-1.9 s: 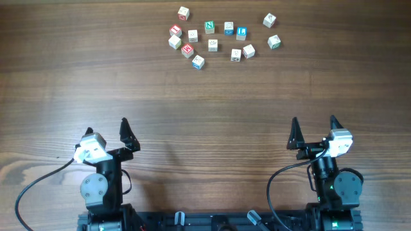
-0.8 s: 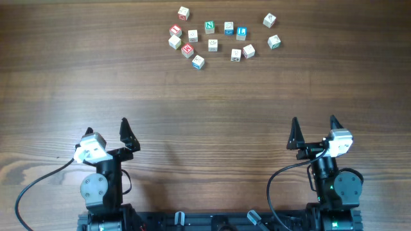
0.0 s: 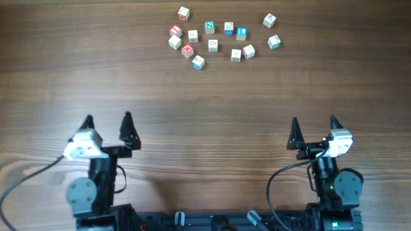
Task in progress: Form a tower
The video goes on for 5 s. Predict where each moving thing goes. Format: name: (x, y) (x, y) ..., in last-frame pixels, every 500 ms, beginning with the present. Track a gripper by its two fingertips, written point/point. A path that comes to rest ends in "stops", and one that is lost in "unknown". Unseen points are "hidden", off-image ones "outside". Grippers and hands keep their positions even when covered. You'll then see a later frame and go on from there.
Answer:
white and blue letter block: (198, 62) (198, 62) (198, 62) (198, 62) (200, 62) hidden hidden (218, 126) (218, 130) hidden hidden
robot's left gripper: (92, 115)/(128, 112) (118, 48)/(151, 48) (154, 51)/(183, 53) (186, 47)/(211, 56) (196, 60)/(207, 64) (206, 72)/(212, 75) (210, 118)/(216, 118) (214, 119)/(226, 117) (213, 131)/(234, 129) (211, 126)/(229, 125) (217, 116)/(224, 115)

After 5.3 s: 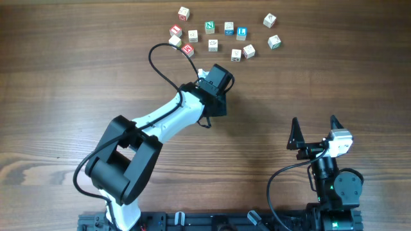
robot's left gripper: (210, 106)/(219, 106) (198, 43)/(228, 47) (184, 42)/(205, 51) (192, 50)/(198, 53) (208, 70)/(214, 70) (219, 99)/(226, 100) (214, 109)/(221, 108) (210, 101)/(221, 98) (204, 90)/(222, 85) (214, 91)/(232, 93) (216, 94)/(226, 95)

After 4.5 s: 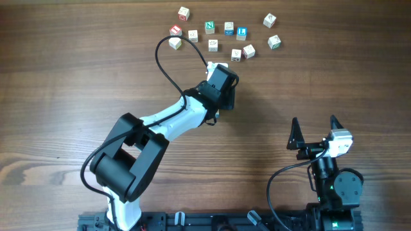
robot's left gripper: (214, 92)/(231, 93) (216, 94)/(226, 95) (216, 87)/(224, 88) (210, 103)/(217, 103) (211, 103)/(218, 103) (210, 105)/(219, 105) (211, 104)/(221, 104) (202, 103)/(231, 104) (195, 21)/(226, 24) (206, 45)/(226, 46) (211, 32)/(217, 33)

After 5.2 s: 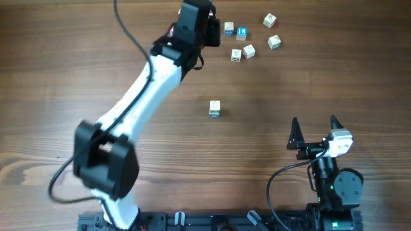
robot's left gripper: (207, 21)/(214, 21) (213, 68)/(220, 69) (218, 98)/(224, 99) (214, 98)/(221, 98) (217, 100)/(223, 101) (207, 96)/(213, 97) (212, 104)/(218, 105) stops

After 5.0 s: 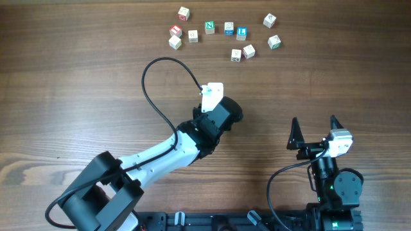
robot's left gripper: (211, 104)/(221, 105) (207, 103)/(226, 104) (139, 52)/(176, 44) (119, 72)/(151, 60) (100, 86)/(123, 65) (97, 94)/(118, 72) stops
robot's right gripper: (295, 119)/(330, 116) (295, 119)/(330, 116) (295, 119)/(330, 116) (295, 116)/(308, 118) (250, 53)/(273, 62) (202, 86)/(233, 90) (199, 100)/(229, 100) (198, 107)/(226, 108) (202, 109)/(224, 111) (206, 111)/(222, 112) (209, 111)/(219, 112)

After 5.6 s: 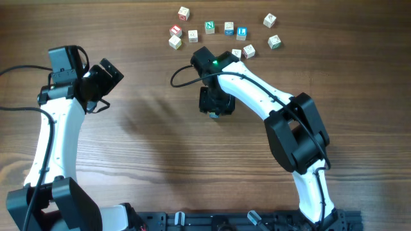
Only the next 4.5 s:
robot's right gripper: (208, 112)/(222, 113) (203, 115)/(231, 108) (211, 119)/(221, 94) (209, 119)/(217, 95) (210, 120)/(216, 99) (210, 120)/(216, 98) (212, 122)/(217, 102) (214, 118)/(218, 104) (215, 115)/(217, 107) (213, 123)/(219, 99)

